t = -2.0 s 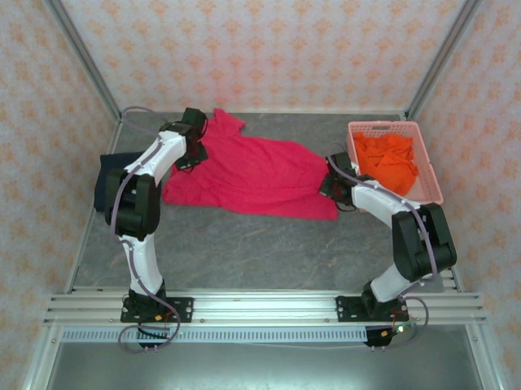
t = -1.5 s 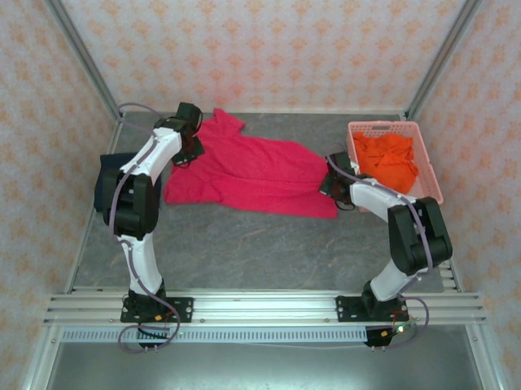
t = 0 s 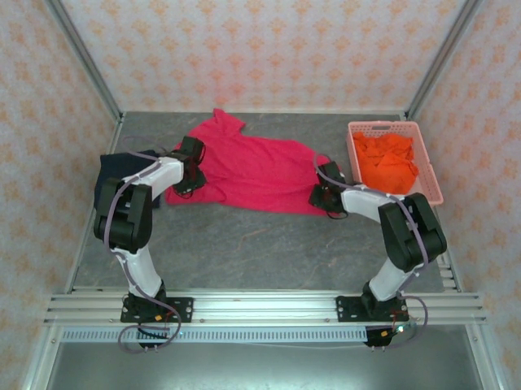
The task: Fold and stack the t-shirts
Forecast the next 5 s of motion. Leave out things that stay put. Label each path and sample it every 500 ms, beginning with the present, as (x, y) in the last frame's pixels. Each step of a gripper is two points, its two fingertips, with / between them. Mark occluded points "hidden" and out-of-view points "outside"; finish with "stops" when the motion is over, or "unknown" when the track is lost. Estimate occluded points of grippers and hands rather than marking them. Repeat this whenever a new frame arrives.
pink t-shirt: (244, 171) (243, 170) (242, 170) (246, 196) (247, 201) stops
robot's left gripper: (187, 188)/(194, 185) (177, 190)/(185, 187) (172, 194)/(179, 191) (165, 227)/(174, 222) (162, 188)/(179, 179) (187, 134)/(209, 127) (200, 143)/(214, 141) (200, 143)/(210, 141) (207, 142)/(207, 142) (208, 123)/(208, 123) (195, 142)/(195, 142)
robot's right gripper: (315, 199)/(324, 202) (317, 197)/(324, 200) (317, 197)/(324, 200) (324, 221)/(332, 225) (320, 195)/(333, 200) (318, 170)/(334, 177) (321, 178)/(338, 184) (324, 185)/(340, 192) (322, 186)/(339, 192) (320, 169)/(334, 176) (312, 168)/(324, 172)

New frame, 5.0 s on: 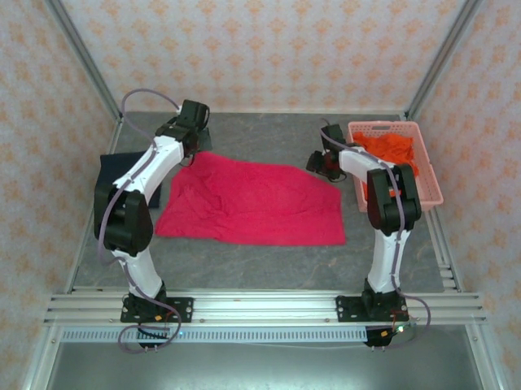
pink t-shirt: (250, 204) (250, 204) (251, 205) (252, 207) (252, 212) (250, 219) stops
robot's left gripper: (195, 142)/(195, 142) (189, 142)/(190, 142) (191, 148)/(191, 148) (189, 152)/(189, 152) (177, 179)/(177, 179) (170, 201)/(170, 201) (168, 221)/(169, 221) (172, 213)/(172, 212) (172, 223)/(172, 223) (153, 221)/(180, 210) (183, 200)/(210, 190)
robot's right gripper: (312, 168)/(324, 172) (304, 172)/(315, 175) (291, 173)/(299, 175) (296, 176)/(297, 176) (298, 185)/(298, 185) (303, 197)/(303, 197) (305, 210)/(305, 210) (305, 209)/(306, 209) (305, 212)/(305, 212) (300, 216)/(314, 217) (317, 190)/(330, 194)

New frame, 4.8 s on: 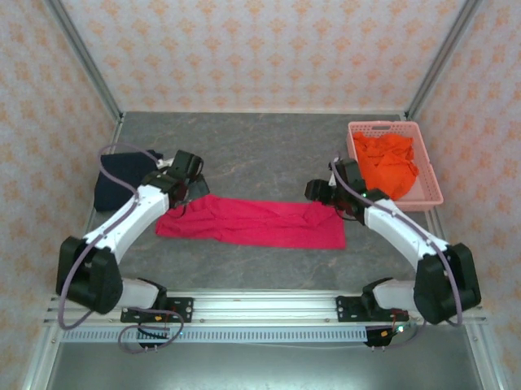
robot's left gripper: (168, 199)/(197, 188) (187, 207)/(213, 197) (187, 207)/(213, 197) (187, 207)/(213, 197) (182, 210)/(208, 199) (180, 210)/(206, 199) (177, 209)/(203, 198) (174, 213)/(200, 200) (173, 213)/(199, 201) (180, 217)/(196, 209) (187, 209)/(197, 205)
robot's right gripper: (310, 190)/(325, 195) (314, 189)/(322, 192) (316, 198)/(317, 199) (327, 203)/(327, 203) (345, 227)/(346, 228) (339, 225)/(354, 230) (271, 205)/(280, 205) (261, 219)/(266, 219) (262, 234)/(265, 233) (266, 229)/(271, 229) (289, 218)/(293, 218)

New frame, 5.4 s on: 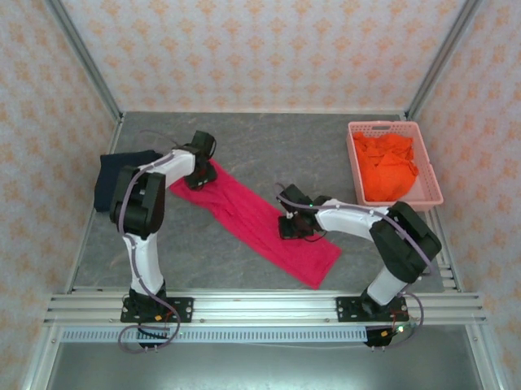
pink t-shirt: (256, 222) (254, 214) (256, 209) (259, 208) (262, 209) (267, 210) (269, 207) (269, 205) stops
robot's left gripper: (197, 184)/(208, 179) (218, 153)/(230, 148) (185, 146)/(212, 134) (162, 197)/(190, 183) (187, 182)/(212, 170) (227, 157)/(240, 150) (243, 142)/(246, 140) (227, 140)/(250, 130) (208, 187)/(234, 177) (219, 248)/(244, 242) (221, 252)/(245, 245)
robot's right gripper: (284, 234)/(288, 234) (267, 229)/(273, 229) (246, 169)/(256, 170) (224, 159)/(231, 159) (251, 163)/(258, 164) (257, 148)/(269, 152) (271, 145)/(282, 149) (284, 161)/(296, 165) (299, 213)/(311, 217) (295, 255)/(304, 259) (279, 253)/(283, 255)

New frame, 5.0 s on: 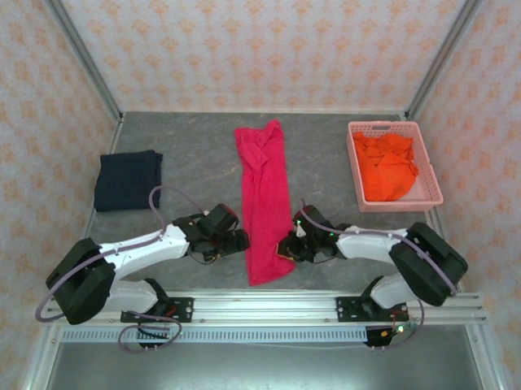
pink t-shirt: (265, 203) (262, 198) (262, 194) stops
robot's left gripper: (221, 252)/(245, 245) (237, 212)/(258, 206) (261, 187)/(276, 183) (266, 178)/(282, 175) (235, 198)/(254, 195) (218, 252)/(233, 248) (229, 260)/(243, 256) (231, 263)/(243, 259) (232, 263)/(242, 260) (235, 262)/(245, 259) (236, 262)/(247, 258)
robot's right gripper: (278, 253)/(283, 255) (276, 243)/(285, 246) (285, 245)/(294, 249) (287, 247)/(295, 251) (283, 252)/(291, 258) (279, 254)/(285, 259) (279, 255)/(285, 260) stops

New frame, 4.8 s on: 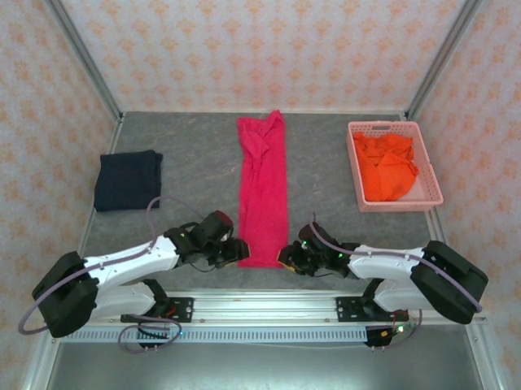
pink t-shirt: (263, 191) (263, 191) (263, 188) (263, 180) (263, 171) (263, 168) (263, 166) (263, 163) stops
robot's left gripper: (236, 259)/(247, 255) (240, 262)/(249, 259) (246, 258)/(246, 258) (244, 235)/(244, 235) (249, 200)/(249, 200) (248, 184)/(248, 184) (248, 179)/(248, 179) (251, 172)/(251, 172) (250, 166)/(250, 166) (245, 169)/(252, 167) (237, 163)/(250, 159)
robot's right gripper: (279, 260)/(284, 264) (279, 260)/(284, 263) (282, 261)/(282, 262) (281, 235)/(281, 236) (278, 199)/(279, 199) (279, 182)/(279, 182) (278, 178)/(278, 178) (280, 173)/(280, 173) (279, 167)/(279, 167) (276, 162)/(284, 166) (280, 160)/(288, 163)

